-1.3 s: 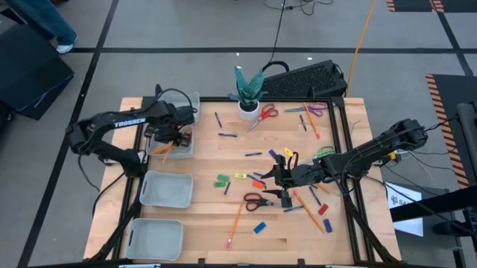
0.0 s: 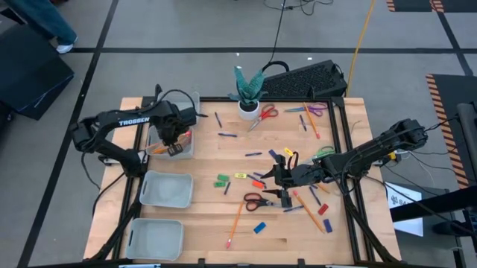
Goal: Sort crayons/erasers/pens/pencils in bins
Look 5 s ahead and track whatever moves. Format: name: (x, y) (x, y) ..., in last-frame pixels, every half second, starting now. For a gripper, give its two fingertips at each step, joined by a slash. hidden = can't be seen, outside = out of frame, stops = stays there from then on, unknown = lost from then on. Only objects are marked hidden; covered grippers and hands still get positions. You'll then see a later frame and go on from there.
orange pencil: (309, 211) (309, 211) (309, 211) (309, 211) (309, 211) (309, 211) (309, 210) (307, 208) (306, 206) (273, 176) (255, 159)
robot's left gripper: (167, 141)/(167, 142) (162, 139)/(168, 146) (190, 151)/(197, 158) (189, 160)/(193, 171) (187, 169)/(189, 182) (187, 170)/(189, 183) (188, 163)/(191, 175) (189, 157)/(193, 169) (205, 158)/(209, 171) (240, 157)/(239, 174) (259, 150)/(259, 162)
robot's right gripper: (261, 190)/(260, 178) (262, 192)/(260, 180) (268, 200)/(265, 187) (260, 219)/(258, 206) (268, 231)/(273, 220) (300, 206)/(307, 202) (294, 200)/(299, 198) (298, 198)/(300, 197) (294, 189)/(295, 189) (260, 163)/(260, 162) (255, 148)/(256, 147)

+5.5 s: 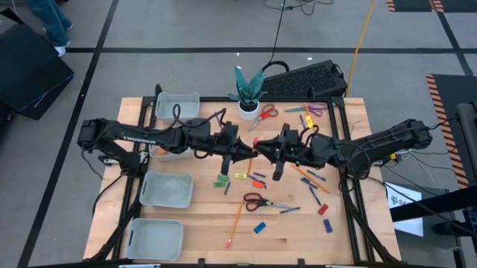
orange pencil: (252, 155) (221, 137) (165, 148) (168, 145) (171, 142) stops
orange pencil: (235, 225) (235, 225) (235, 225) (235, 225) (235, 225) (235, 225) (235, 226) (237, 221) (242, 209) (253, 174) (263, 142)
black and red scissors: (265, 203) (265, 203) (265, 203) (265, 203) (265, 203) (265, 203) (265, 202) (267, 202) (273, 204) (277, 205) (277, 205)
blue pen: (290, 210) (290, 210) (290, 210) (290, 210) (290, 210) (290, 210) (290, 211) (291, 214) (292, 217) stops
robot's left gripper: (258, 153)/(258, 154) (220, 141)/(220, 142) (168, 144)/(169, 145) (173, 143)/(174, 144) (174, 139)/(176, 144) (164, 151)/(170, 161) (158, 164)/(166, 173) (162, 168)/(168, 178) (185, 154)/(191, 163) (210, 128)/(210, 138) (235, 137)/(234, 149)
robot's right gripper: (253, 144)/(254, 142) (255, 157)/(258, 147) (253, 173)/(255, 164) (240, 198)/(239, 187) (245, 202)/(243, 190) (235, 226)/(230, 218) (236, 246)/(229, 240) (232, 240)/(231, 238) (227, 236)/(226, 235) (232, 170)/(232, 169) (243, 137)/(243, 136)

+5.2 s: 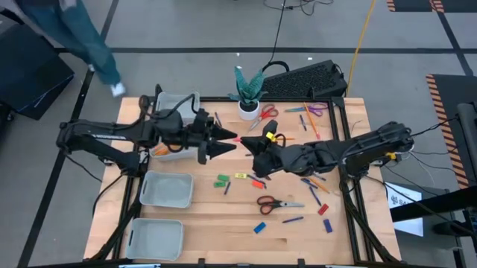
orange pencil: (264, 139) (263, 139) (263, 139) (263, 139) (263, 139) (254, 134) (209, 128) (175, 127) (169, 136) (174, 146) (174, 146)
robot's left gripper: (237, 136)/(236, 147) (238, 134)/(239, 140) (238, 136)/(238, 138) (238, 136)/(239, 140) (241, 138)/(241, 139) (232, 132)/(233, 133) (190, 126)/(191, 127) (153, 129)/(154, 130) (153, 136)/(154, 137) (158, 143)/(161, 145) (161, 140)/(167, 145)
robot's right gripper: (242, 139)/(242, 138) (240, 138)/(240, 137) (240, 138)/(240, 137) (240, 138)/(240, 137) (240, 139)/(241, 137) (238, 149)/(239, 140) (238, 155)/(241, 142) stops

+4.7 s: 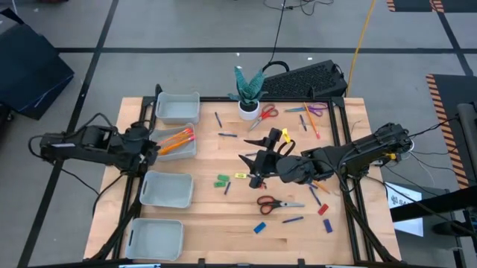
orange pencil: (174, 146) (174, 146) (175, 145) (176, 146) (179, 148) (180, 150) (180, 150) (180, 150) (180, 150) (177, 142) (175, 136)
grey plastic bin: (172, 142) (172, 142) (173, 143) (173, 147) (176, 150) (178, 151) (178, 151) (178, 151) (177, 152) (176, 148) (175, 144)
robot's left gripper: (157, 144)/(161, 148) (165, 143)/(172, 148) (176, 144)/(183, 148) (179, 142)/(183, 144) (179, 140)/(180, 140) (181, 131)/(182, 131) (180, 136)/(187, 138) (188, 152)/(194, 155) (189, 159)/(191, 160) (179, 157)/(179, 158) (172, 156)/(172, 156)
robot's right gripper: (240, 153)/(245, 140) (240, 153)/(245, 140) (241, 157)/(246, 144) (242, 159)/(247, 145) (243, 159)/(247, 145) (243, 159)/(247, 145) (242, 162)/(246, 148) (243, 163)/(246, 150) (243, 163)/(246, 150) (244, 164)/(246, 151) (244, 169)/(246, 155)

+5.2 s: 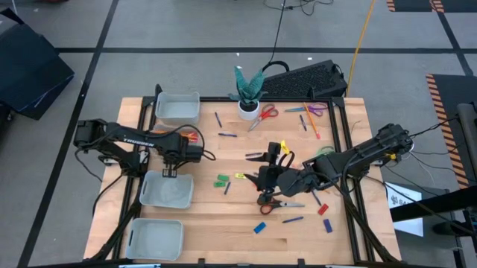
orange pencil: (310, 178) (310, 178) (310, 178) (310, 178) (301, 173) (278, 159) (254, 146) (247, 144) (245, 144) (231, 133) (188, 131)
blue pen: hidden (309, 183) (309, 183) (309, 183) (307, 185) (302, 190) (297, 195) stops
robot's left gripper: (170, 156)/(170, 157) (159, 149)/(158, 158) (194, 138)/(198, 146) (199, 134)/(202, 142) (197, 131)/(200, 139) (185, 121)/(188, 130) (201, 119)/(202, 132) (239, 136)/(238, 149) (251, 143)/(251, 152) (245, 143)/(245, 144) (178, 129)/(178, 130)
robot's right gripper: (244, 173)/(247, 159) (257, 174)/(260, 162) (292, 167)/(298, 160) (296, 172)/(301, 167) (299, 172)/(301, 170) (283, 164)/(283, 163) (249, 137)/(250, 137) (246, 138)/(246, 137) (244, 137)/(245, 136) (244, 141)/(246, 134) (250, 149)/(253, 136)

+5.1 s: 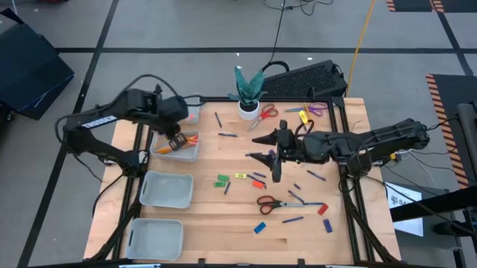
orange pencil: (176, 132) (169, 141) (170, 142) (174, 141) (176, 141) (176, 141) (176, 141) (176, 141) (176, 141) hidden hidden
dark blue crayon: (253, 154) (253, 154) (253, 154) (253, 154) hidden (253, 154) (253, 154) (249, 150) (241, 143) (233, 137) hidden
robot's left gripper: (177, 132)/(177, 133) (168, 142)/(169, 143) (177, 138)/(177, 140) (171, 134)/(174, 143) (176, 129)/(180, 136) (176, 130)/(179, 136) (181, 127)/(184, 134) (182, 119)/(184, 126) (195, 130)/(199, 131) (223, 133)/(225, 132) (228, 128)/(231, 130)
robot's right gripper: (250, 152)/(253, 139) (252, 163)/(254, 150) (252, 162)/(255, 150) (254, 161)/(258, 149) (237, 162)/(238, 151) (250, 156)/(250, 147) (255, 156)/(255, 152) (250, 156)/(250, 155) (241, 139)/(241, 138) (233, 134)/(233, 133) (229, 133)/(230, 132)

